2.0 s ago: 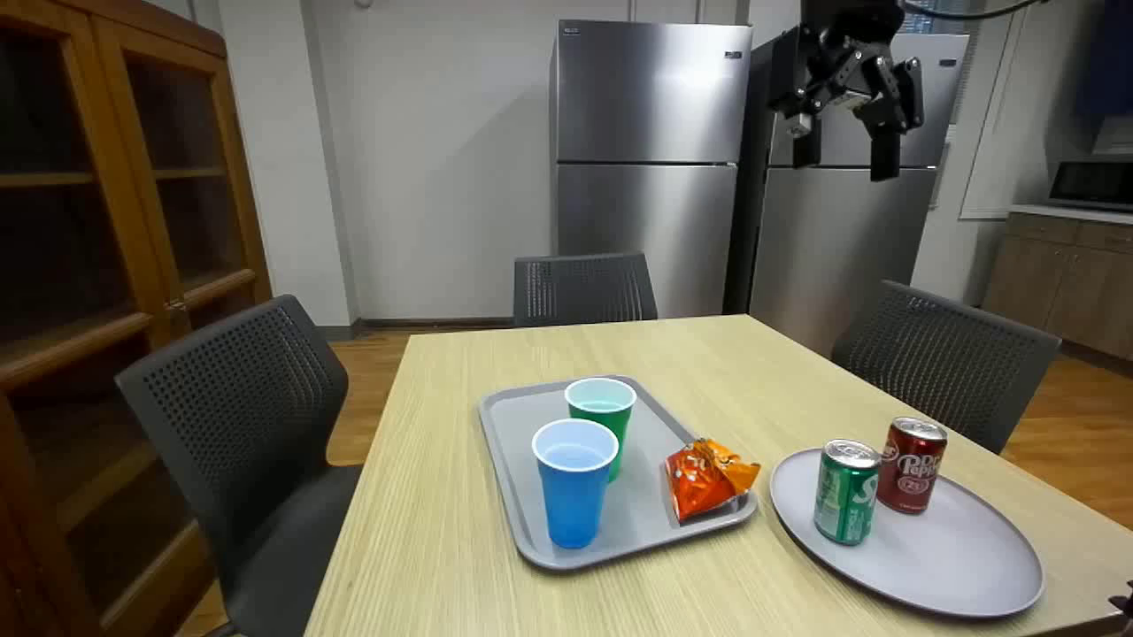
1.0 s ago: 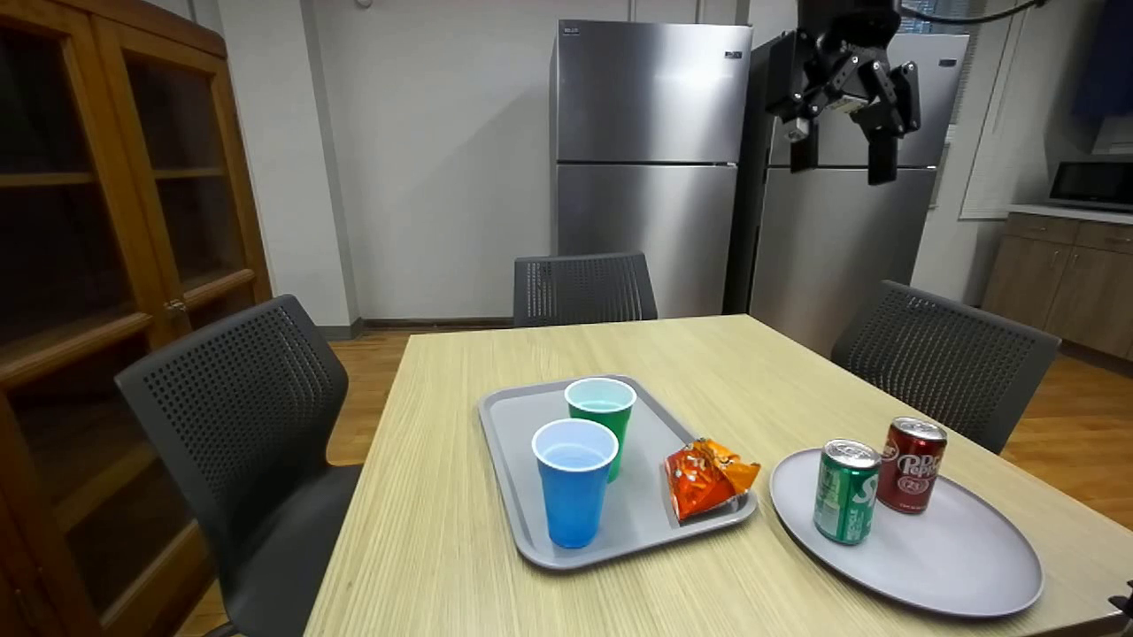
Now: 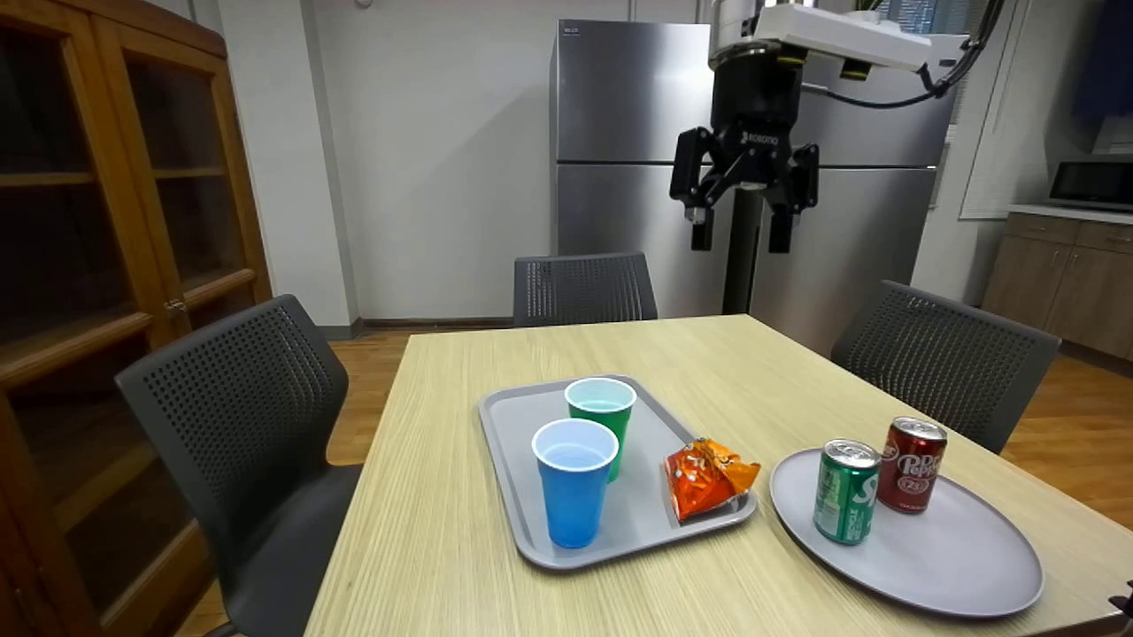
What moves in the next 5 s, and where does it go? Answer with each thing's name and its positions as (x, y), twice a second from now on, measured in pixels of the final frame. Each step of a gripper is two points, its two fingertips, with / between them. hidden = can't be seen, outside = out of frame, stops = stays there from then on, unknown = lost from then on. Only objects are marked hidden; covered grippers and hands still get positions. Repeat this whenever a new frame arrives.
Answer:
gripper: (774, 253)/(706, 252) (769, 285)/(703, 287) (769, 285)/(703, 287) (773, 324)/(708, 330) (767, 366)/(706, 376) (763, 405)/(705, 419) (762, 416)/(704, 432) (764, 427)/(707, 443) (762, 448)/(705, 466) (750, 457)/(695, 475) (740, 448)/(688, 466)

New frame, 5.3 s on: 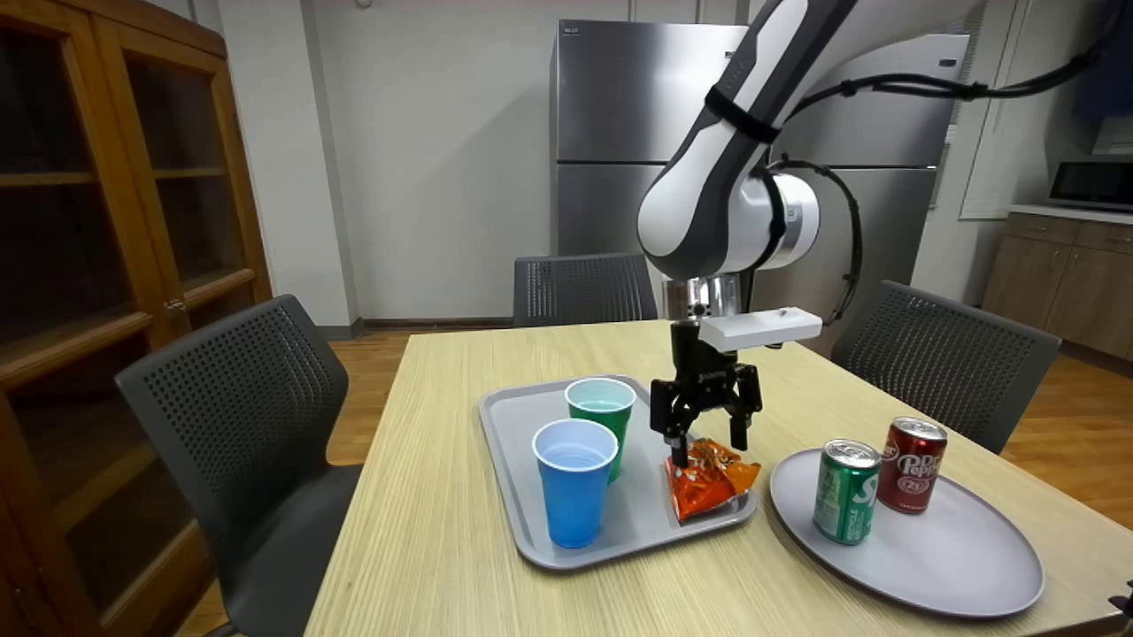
orange chip bag: (708, 480) (708, 480) (708, 482) (706, 484) (708, 479) (714, 442) (732, 405) (748, 393) (755, 396) (752, 410) (751, 419)
gripper: (736, 449)/(685, 467) (731, 450)/(680, 468) (723, 457)/(688, 470) (709, 466)/(704, 468) (708, 465)/(707, 466) (711, 428)/(710, 428) (730, 391)/(730, 391) (752, 375)/(751, 376) (754, 388)/(754, 388) (749, 400)/(749, 400) (755, 390)/(727, 392)

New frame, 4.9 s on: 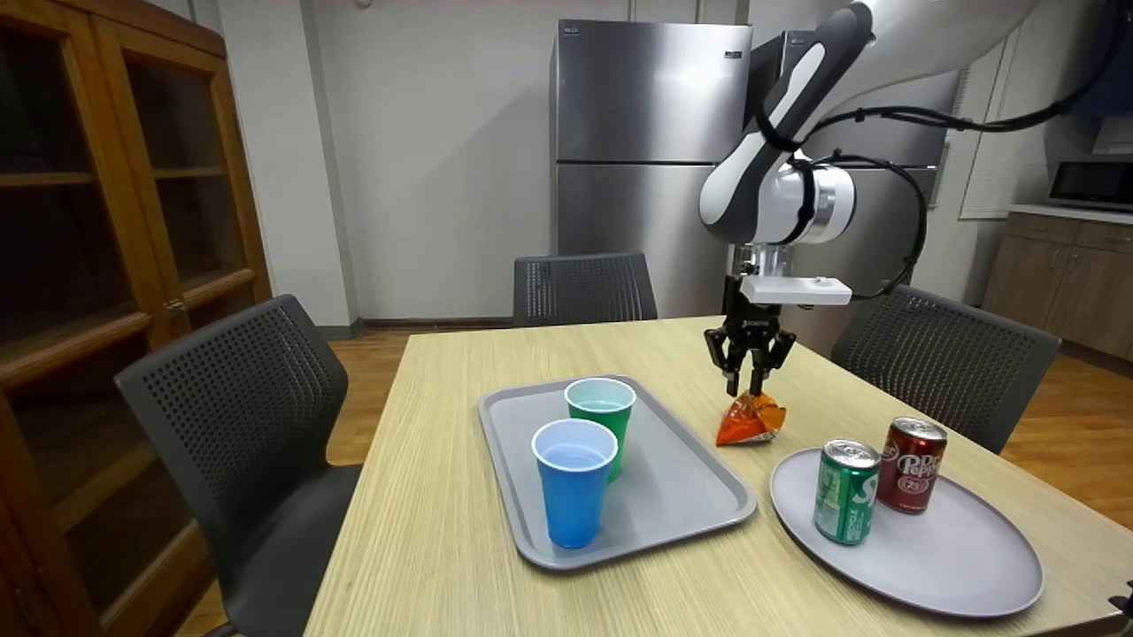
gripper: (754, 395)/(734, 396) (758, 370)/(710, 372) (750, 347)/(698, 349) (724, 346)/(671, 350) (705, 348)/(651, 353) (685, 356)/(631, 363) (667, 374)/(616, 380) (658, 388)/(607, 395) (656, 400)/(605, 407) (643, 404)/(609, 409) (627, 405)/(624, 405)

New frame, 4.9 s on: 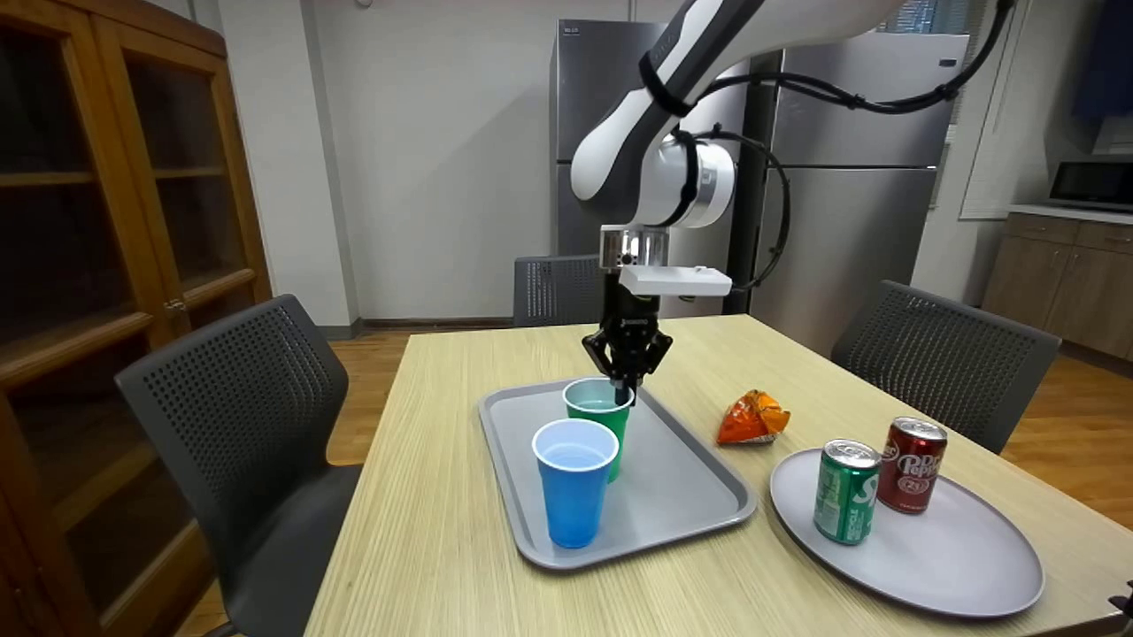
green plastic cup: (598, 426) (588, 412) (564, 399) (519, 387) (480, 391) (453, 417) (447, 437) (448, 447) (455, 454) stops
gripper: (629, 405)/(622, 406) (625, 399)/(623, 399) (598, 370)/(595, 370) (553, 356)/(550, 356) (512, 366)/(509, 367) (483, 389)/(480, 390) (478, 409)/(475, 410) (479, 416)/(477, 417) (486, 418)/(475, 422) (500, 399)/(459, 415) (520, 364)/(469, 382)

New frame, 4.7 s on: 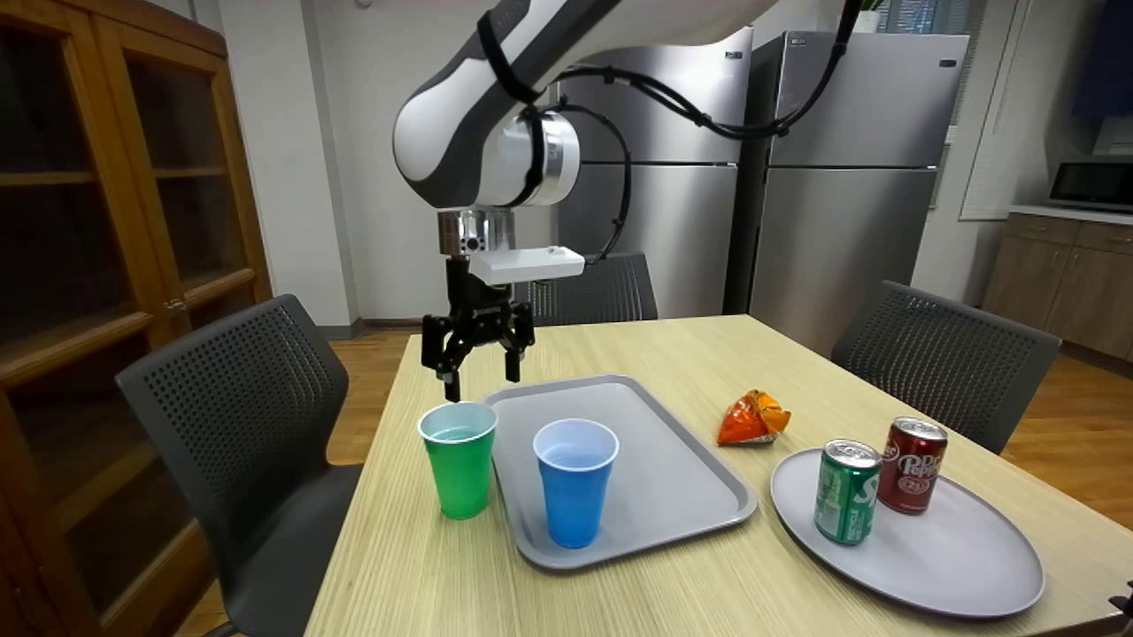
gripper: (509, 381)/(458, 400) (535, 359)/(486, 376) (581, 360)/(535, 378) (615, 374)/(570, 394) (640, 397)/(596, 422) (639, 413)/(593, 439) (634, 416)/(588, 443) (634, 416)/(588, 443) (634, 435)/(590, 464) (630, 447)/(586, 477) (619, 435)/(575, 465)

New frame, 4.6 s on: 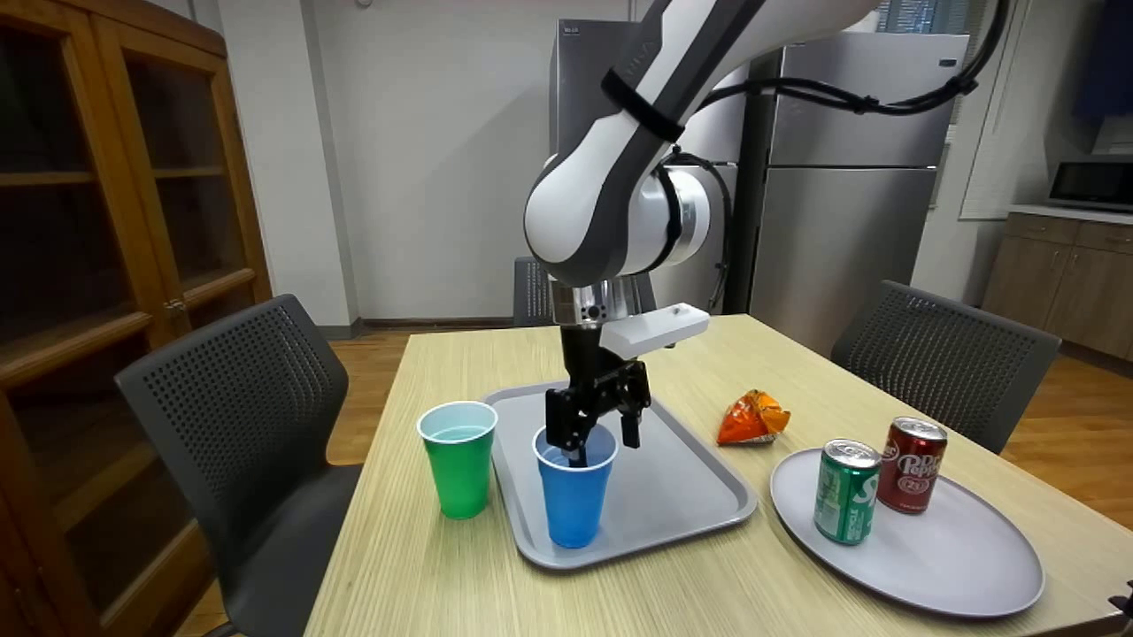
blue plastic cup: (574, 480) (572, 477) (571, 475) (569, 473) (555, 485) (540, 497) (529, 518) (528, 556) (528, 578) (532, 590) (534, 593)
gripper: (628, 446)/(584, 476) (617, 434)/(575, 463) (606, 449)/(588, 462) (595, 447)/(594, 448) (581, 424)/(580, 425) (577, 444)/(576, 445) (559, 485)/(557, 486) (563, 521)/(562, 523) (562, 546)/(560, 547) (564, 556)/(563, 557) (567, 557)/(566, 558)

